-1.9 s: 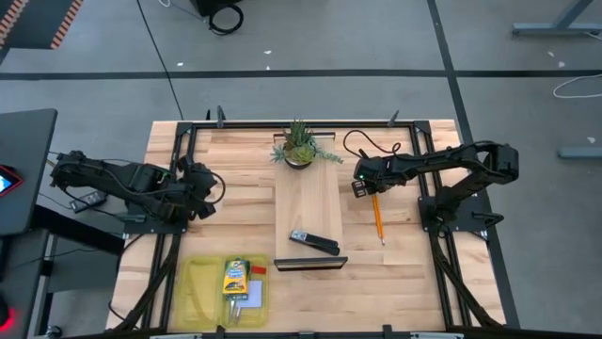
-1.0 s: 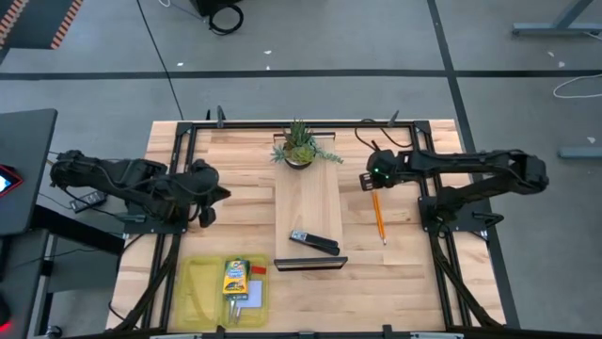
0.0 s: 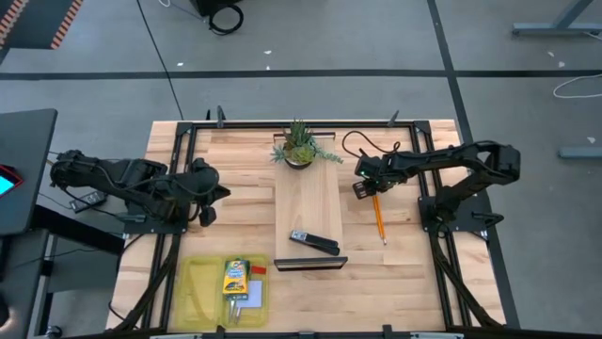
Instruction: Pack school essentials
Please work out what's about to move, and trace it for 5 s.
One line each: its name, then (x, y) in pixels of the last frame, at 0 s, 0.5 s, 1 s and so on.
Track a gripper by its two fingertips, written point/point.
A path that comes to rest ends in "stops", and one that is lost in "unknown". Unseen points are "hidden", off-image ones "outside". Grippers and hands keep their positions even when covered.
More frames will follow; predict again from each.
orange pencil: (377, 214) (380, 212) (381, 207) (376, 195) (365, 178) (343, 157) (324, 154) (307, 164) stops
robot's left gripper: (230, 191)/(230, 193) (229, 191)/(229, 193) (229, 191)/(229, 193) (244, 185)/(245, 188) (275, 178)/(277, 183) (293, 176)/(295, 181) (299, 170)/(302, 179) (305, 166)/(308, 175) (306, 166)/(309, 170) stops
robot's right gripper: (369, 190)/(375, 188) (369, 187)/(372, 186) (371, 185)/(373, 184) (368, 173)/(371, 173) (359, 140)/(361, 139) (349, 115)/(350, 114) (314, 128)/(315, 126) (303, 137)/(304, 135) (300, 141)/(301, 138) (300, 141)/(301, 137) (299, 149)/(302, 139)

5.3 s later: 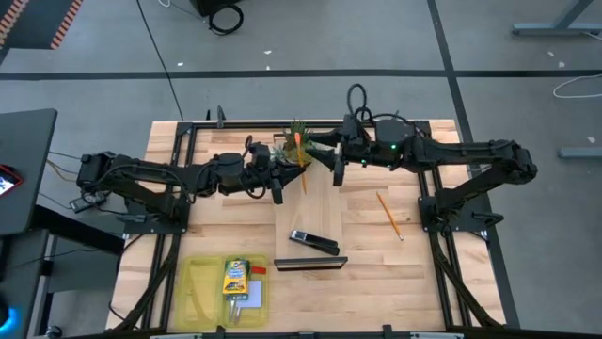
orange pencil: (301, 164) (287, 183) (269, 208) (253, 240) (251, 269) (256, 287) (260, 290) stops
robot's left gripper: (304, 166)/(304, 167) (288, 183)/(289, 184) (271, 214)/(272, 215) (247, 243)/(249, 243) (248, 278)/(249, 278) (252, 294)/(254, 294) (251, 292)/(259, 292) (254, 290)/(259, 293) (252, 279)/(254, 282) (254, 257)/(254, 259) (251, 261)/(252, 263)
robot's right gripper: (307, 149)/(310, 138) (338, 131)/(343, 121) (346, 130)/(351, 120) (346, 128)/(353, 117) (349, 121)/(356, 110) (354, 119)/(360, 108) (358, 136)/(364, 126) (362, 164)/(369, 157) (372, 183)/(381, 180) (376, 202)/(385, 198) (380, 204)/(386, 201)

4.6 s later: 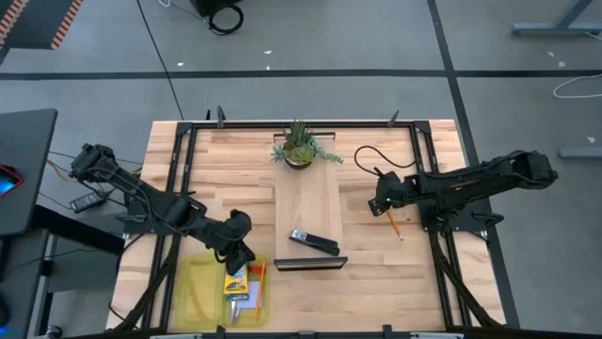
orange pencil: (390, 216) (390, 216) (393, 216) (390, 211) (379, 198) (358, 176) (342, 168) (337, 164) (337, 164) (332, 168) (310, 191)
robot's left gripper: (254, 256)/(254, 259) (251, 261)/(252, 263) (250, 262)/(251, 263) (255, 249)/(256, 250) (277, 204)/(278, 206) (298, 183)/(301, 188) (318, 175)/(320, 180) (340, 170)/(345, 175) (345, 169)/(347, 171) (345, 171)/(346, 172) (332, 172)/(333, 173)
robot's right gripper: (376, 203)/(385, 199) (381, 204)/(386, 201) (382, 202)/(383, 202) (382, 201)/(383, 200) (367, 182)/(368, 181) (348, 159)/(349, 158) (336, 146)/(337, 146) (333, 140)/(334, 140) (333, 140)/(334, 139) (332, 142)/(335, 139) (343, 141)/(347, 136)

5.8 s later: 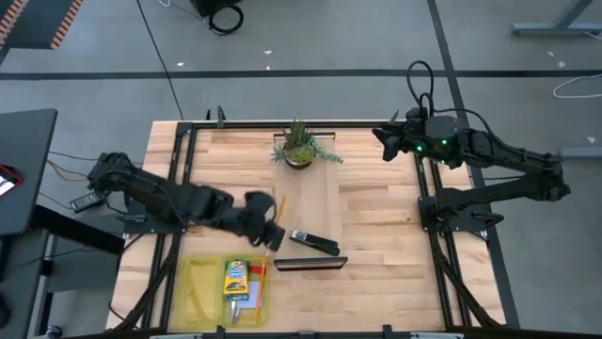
orange pencil: (275, 228) (262, 264) (252, 293) (256, 294) (263, 293) stops
robot's left gripper: (282, 231)/(283, 232) (247, 266)/(249, 266) (250, 296)/(252, 296) (253, 294)/(255, 294) (253, 294)/(259, 295) (253, 269)/(256, 271) (259, 238)/(259, 238) (263, 188)/(263, 189) (261, 169)/(261, 169) (242, 167)/(242, 167) (228, 164)/(228, 164)
robot's right gripper: (373, 130)/(380, 126) (366, 131)/(374, 127) (366, 126)/(374, 122) (366, 126)/(373, 121) (365, 126)/(372, 122) (373, 121)/(379, 115) (391, 118)/(393, 111) (426, 114)/(426, 107) (410, 129)/(410, 126) (390, 142)/(390, 141) (390, 149)/(390, 149)

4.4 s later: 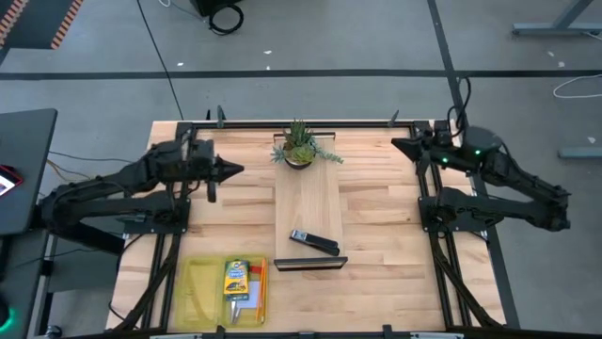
robot's left gripper: (244, 168)/(244, 168) (229, 164)/(229, 164) (224, 165)/(224, 165) (224, 166)/(224, 166) (230, 174)/(230, 174) (230, 175)/(230, 176) stops
robot's right gripper: (390, 140)/(390, 140) (390, 149)/(391, 148) (380, 155)/(380, 155) (374, 162)/(374, 162) (373, 169)/(373, 169) (370, 173)/(370, 173) (370, 181)/(370, 181) stops

